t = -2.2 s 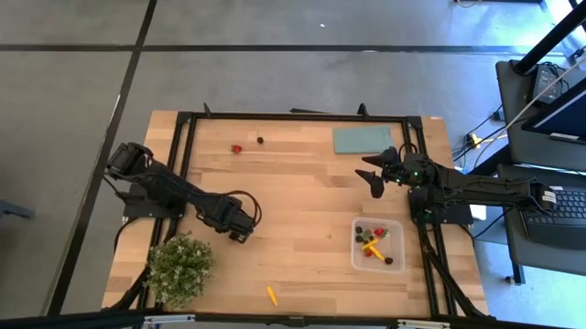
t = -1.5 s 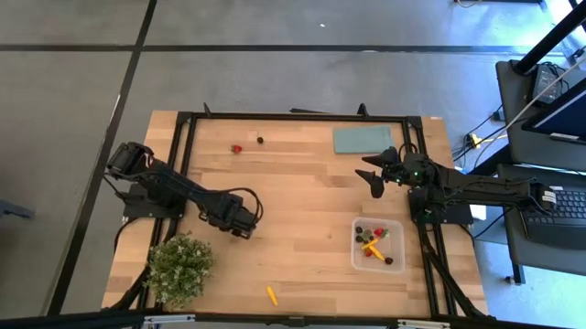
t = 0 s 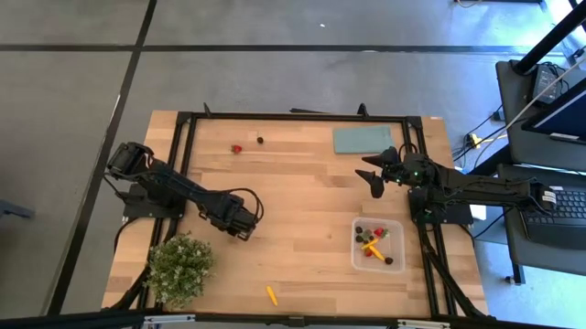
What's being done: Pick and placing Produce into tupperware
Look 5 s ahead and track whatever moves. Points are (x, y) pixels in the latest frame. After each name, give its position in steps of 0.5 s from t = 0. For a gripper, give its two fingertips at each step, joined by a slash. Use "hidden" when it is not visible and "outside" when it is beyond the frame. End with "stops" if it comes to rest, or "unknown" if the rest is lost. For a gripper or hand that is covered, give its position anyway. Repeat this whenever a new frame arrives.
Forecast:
dark blackberry: hidden hidden hidden (340, 209) (347, 224) (355, 240) (358, 250) stops
robot's left gripper: (227, 225)/(232, 228) (229, 225)/(234, 228) (302, 209)/(304, 212) (350, 207)/(351, 212) (367, 229)/(368, 235) (365, 232)/(365, 239) (365, 225)/(365, 233) (335, 147)/(338, 155) (254, 124)/(258, 130) (232, 127)/(242, 143) (238, 137)/(249, 149)

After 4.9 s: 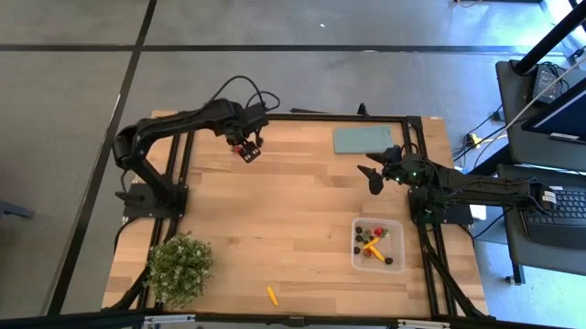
red strawberry: (236, 149) (236, 149) (236, 149) hidden hidden hidden hidden hidden (309, 164) (348, 207) (370, 238)
robot's left gripper: (235, 136)/(245, 149) (229, 143)/(241, 153) (232, 141)/(244, 150) (234, 147)/(245, 155) (233, 150)/(244, 159) (234, 151)/(243, 159) (236, 153)/(242, 157) (241, 158)/(246, 162) (311, 163)/(312, 169) (353, 203)/(353, 210) (375, 236)/(375, 242)

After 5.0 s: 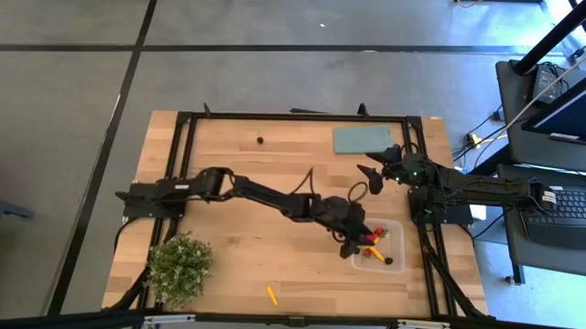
dark blackberry: (357, 250) (357, 250) (360, 258) (363, 263) stops
red strawberry: (370, 238) (364, 238) (361, 245) (358, 250) stops
robot's left gripper: (375, 236)/(375, 242) (369, 236)/(369, 243) (369, 235)/(370, 244) (364, 199)/(365, 207) (285, 129)/(290, 134) (268, 106)/(271, 108) (268, 114)/(277, 118) (268, 117)/(279, 122) (252, 129)/(263, 132) (254, 137)/(264, 139) (257, 141)/(267, 143)

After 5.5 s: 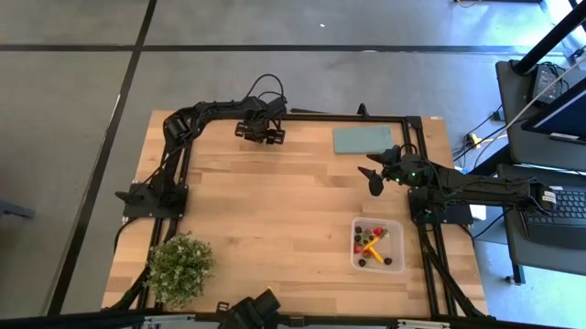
dark blackberry: (260, 140) hidden hidden hidden (333, 177) (349, 204) (359, 227) (359, 235) (360, 243) (358, 251) (358, 252)
robot's left gripper: (257, 144)/(267, 146) (259, 144)/(265, 146) (259, 144)/(264, 146) (269, 149)/(273, 150) (312, 157)/(314, 160) (351, 205)/(352, 210) (370, 238)/(370, 243) (363, 240)/(364, 246) (364, 240)/(365, 246) (366, 235)/(366, 240) (334, 196)/(331, 204)

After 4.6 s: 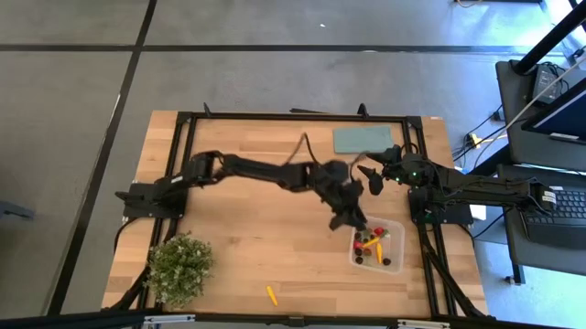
yellow baby corn: (272, 295) (272, 295) (272, 295) (272, 295) hidden hidden hidden hidden hidden (349, 238) (372, 232)
robot's left gripper: (367, 226)/(365, 231) (323, 199)/(319, 207) (289, 230)/(283, 237) (280, 270)/(273, 275) (277, 297)/(271, 301) (277, 299)/(272, 303) (278, 300)/(272, 304) (276, 301)/(274, 302) (284, 280)/(283, 281) (348, 240)/(348, 240) (373, 234)/(373, 234)

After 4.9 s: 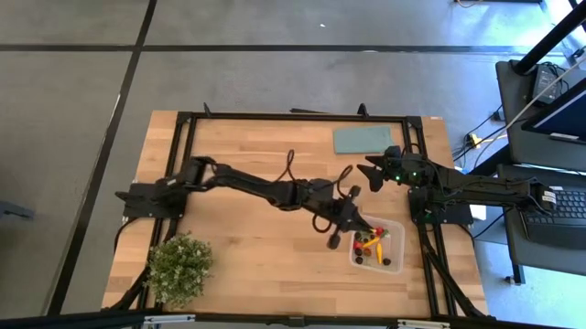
yellow baby corn: (373, 230) (370, 238) (368, 240) (368, 239) (370, 239) (377, 253) stops
robot's left gripper: (373, 231)/(373, 232) (372, 239)/(372, 239) (370, 240)/(370, 241) (371, 238)/(370, 239) (371, 236)/(371, 237) (373, 228)/(371, 237) (351, 155)/(350, 164) (259, 103)/(261, 115) (207, 119)/(211, 129) (206, 142)/(210, 150) (208, 143)/(212, 151)
robot's right gripper: (357, 166)/(365, 158) (357, 166)/(365, 158) (357, 166)/(365, 158) (357, 166)/(365, 158) (357, 166)/(365, 158) (357, 166)/(365, 158) (357, 162)/(364, 153) (372, 124)/(382, 111) (381, 119)/(393, 107) (379, 131)/(390, 121) (391, 133)/(401, 124)

